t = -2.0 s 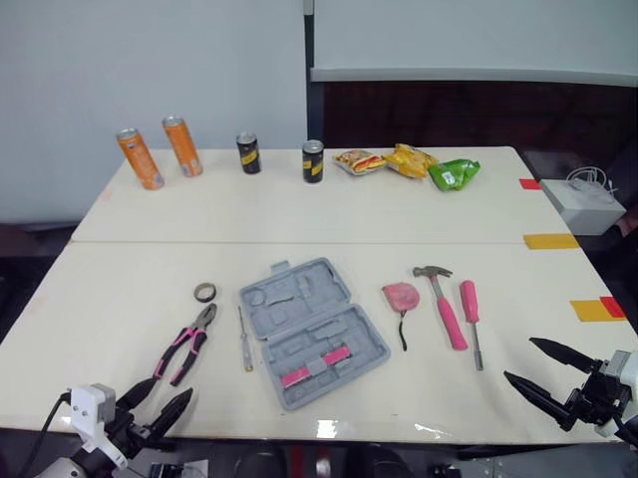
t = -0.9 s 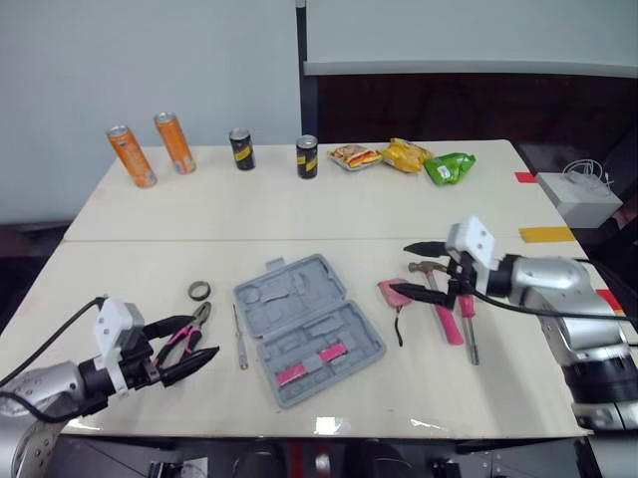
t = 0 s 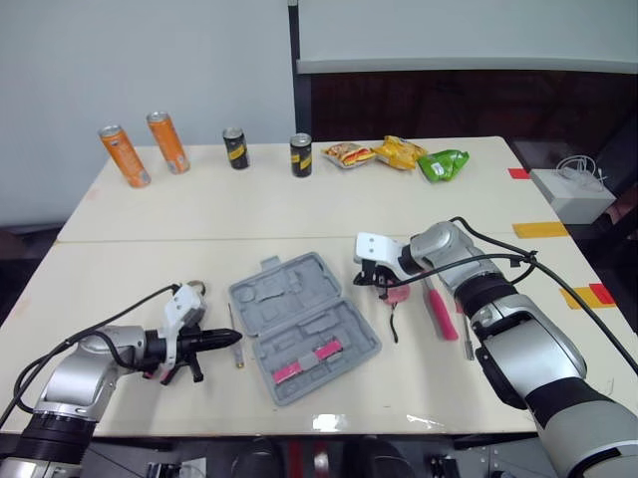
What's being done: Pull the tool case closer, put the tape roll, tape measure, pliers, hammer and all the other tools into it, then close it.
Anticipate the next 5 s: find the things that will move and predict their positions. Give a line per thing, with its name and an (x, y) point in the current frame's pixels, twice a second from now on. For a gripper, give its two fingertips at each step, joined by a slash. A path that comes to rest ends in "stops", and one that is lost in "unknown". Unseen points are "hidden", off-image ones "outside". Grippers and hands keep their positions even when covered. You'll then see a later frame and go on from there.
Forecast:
grey tool case: (301, 328) (300, 326) (307, 324) (316, 332) (325, 347) (331, 364) (334, 373) (335, 378) stops
left gripper: (239, 333)/(243, 337) (247, 336)/(250, 340) (254, 326)/(257, 330) (262, 327)/(265, 330) (270, 339)/(273, 342) (275, 354)/(277, 357) (276, 362)/(278, 366) (278, 366)/(280, 369) (275, 361)/(278, 364) (233, 351)/(244, 358) (157, 368)/(186, 385)
right gripper: (355, 279)/(353, 283) (350, 287)/(348, 291) (350, 295)/(348, 299) (357, 311)/(355, 314) (371, 332)/(369, 335) (381, 352)/(379, 355) (384, 361)/(382, 363) (386, 365)/(384, 368) (394, 364)/(392, 368) (443, 359)/(437, 369) (509, 353)/(491, 379)

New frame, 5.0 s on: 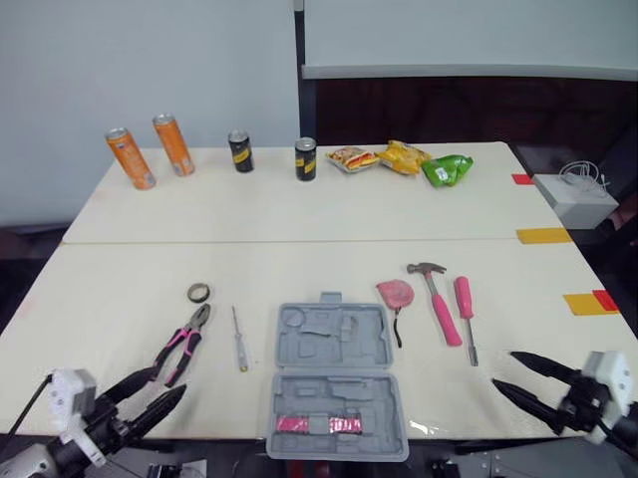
black tape roll: (198, 293) (205, 291) (205, 291) (203, 290) (202, 288) (205, 286) (208, 284) (212, 283) (211, 281) (258, 273) (287, 296)
pink tape measure: (396, 294) (401, 297) (403, 297) (400, 294) (400, 293) (402, 293) (405, 293) (409, 294) stops
pink and black pliers: (183, 344) (188, 342) (188, 342) (186, 340) (185, 339) (187, 336) (189, 334) (192, 332) stops
left gripper: (157, 368)/(186, 385) (124, 384)/(155, 398) (146, 329)/(175, 352) (165, 295)/(190, 327) (170, 283)/(193, 320) (186, 280)/(202, 306) (206, 278)/(213, 289) (216, 281)/(221, 289) (213, 279)/(217, 286) (257, 275)/(256, 283) (287, 295)/(284, 302)
right gripper: (509, 353)/(491, 379) (537, 358)/(512, 390) (480, 304)/(461, 344) (429, 273)/(418, 321) (401, 266)/(394, 316) (397, 267)/(388, 316) (398, 269)/(386, 316) (400, 270)/(387, 318) (403, 273)/(389, 320) (437, 289)/(419, 337) (450, 298)/(430, 347)

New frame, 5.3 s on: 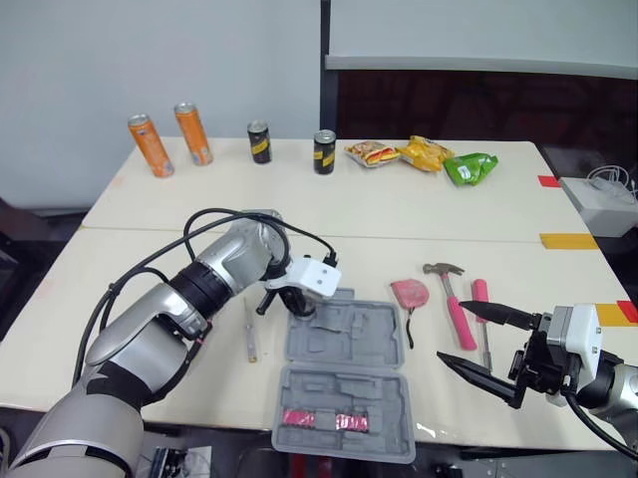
left gripper: (305, 308)/(301, 314) (306, 311)/(299, 319) (307, 314)/(296, 324) (308, 290)/(299, 312) (305, 293)/(308, 316) (311, 296)/(313, 306) (311, 300)/(313, 310) (311, 305)/(312, 315) (304, 287)/(307, 296) (255, 283)/(271, 295) (169, 350)/(201, 365)
right gripper: (459, 304)/(437, 353) (459, 304)/(437, 353) (459, 304)/(437, 353) (455, 303)/(432, 352) (447, 302)/(426, 351) (447, 302)/(426, 349) (445, 302)/(425, 349) (444, 303)/(423, 350) (438, 296)/(416, 342) (443, 300)/(419, 340) (495, 339)/(468, 370)

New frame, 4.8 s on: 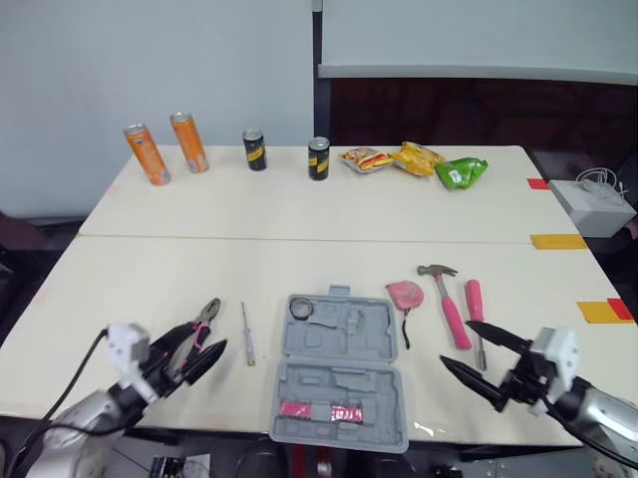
pink tape measure: (405, 295) (406, 298) (403, 298) (401, 296) (399, 295) (399, 295) (401, 300) (411, 326) (424, 369) (427, 390) (427, 392)
left gripper: (197, 323)/(226, 341) (146, 372)/(181, 387) (178, 342)/(208, 368) (233, 307)/(247, 356) (245, 305)/(257, 359) (246, 303)/(260, 356) (245, 305)/(259, 356) (244, 319)/(250, 375) (246, 332)/(246, 392) (248, 337)/(246, 397) (252, 340)/(250, 400)
right gripper: (466, 323)/(440, 356) (521, 354)/(491, 383) (489, 340)/(458, 364) (429, 305)/(404, 315) (422, 308)/(398, 317) (413, 305)/(394, 316) (414, 318)/(409, 321) (424, 350)/(420, 352) (432, 399)/(427, 401) (433, 419)/(425, 429) (436, 404)/(428, 432)

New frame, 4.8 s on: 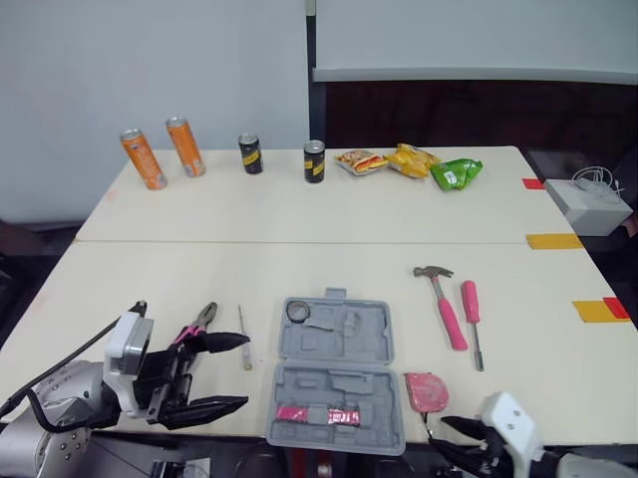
grey tool case: (336, 374) (336, 374) (336, 373) (335, 373) (334, 373) (332, 372) (330, 370) (329, 370) (330, 365) stops
pink tape measure: (427, 392) (427, 392) (426, 391) (424, 387) (413, 355) (392, 314) (380, 314) (364, 313) stops
left gripper: (250, 339)/(248, 398) (255, 341)/(252, 402) (256, 345)/(253, 407) (251, 347)/(248, 410) (245, 339)/(246, 398) (234, 321)/(244, 373) (228, 319)/(238, 369) (229, 311)/(241, 359) (234, 307)/(248, 355) (239, 302)/(253, 350) (241, 298)/(255, 345)
right gripper: (441, 419)/(429, 440) (429, 381)/(428, 419) (420, 360)/(426, 409) (417, 364)/(423, 408) (409, 336)/(411, 375) (393, 296)/(393, 332) (381, 296)/(381, 329) (365, 295)/(364, 326) (359, 284)/(355, 316) (353, 283)/(348, 309) (352, 293)/(346, 310)

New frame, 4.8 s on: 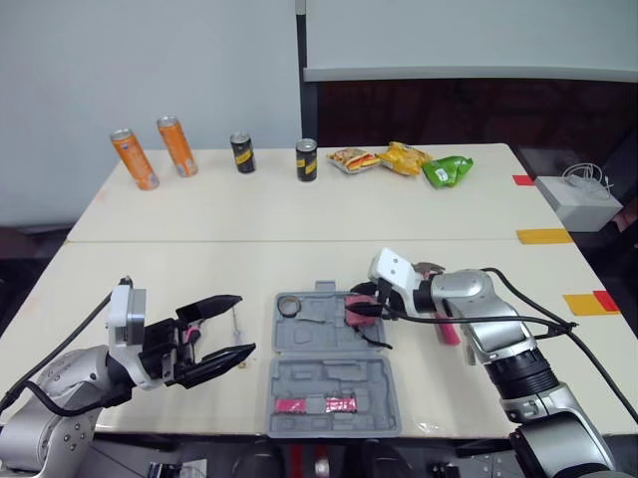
pink and black pliers: (184, 341) (185, 342) (185, 343) (186, 343) (187, 343) (188, 343) (186, 343) (183, 345) (180, 345) (186, 336) (236, 319)
left gripper: (242, 298)/(256, 346) (239, 299)/(254, 344) (233, 303)/(250, 343) (181, 338)/(205, 363) (163, 339)/(193, 356) (155, 329)/(191, 341) (162, 326)/(198, 335) (178, 334)/(206, 341) (174, 335)/(196, 340) (181, 324)/(203, 333) (237, 307)/(249, 325)
right gripper: (350, 290)/(346, 308) (354, 298)/(346, 313) (364, 299)/(353, 310) (423, 317)/(405, 343) (426, 313)/(412, 351) (413, 299)/(407, 350) (402, 291)/(402, 348) (397, 292)/(397, 349) (397, 292)/(395, 350) (387, 289)/(384, 346) (348, 287)/(341, 336)

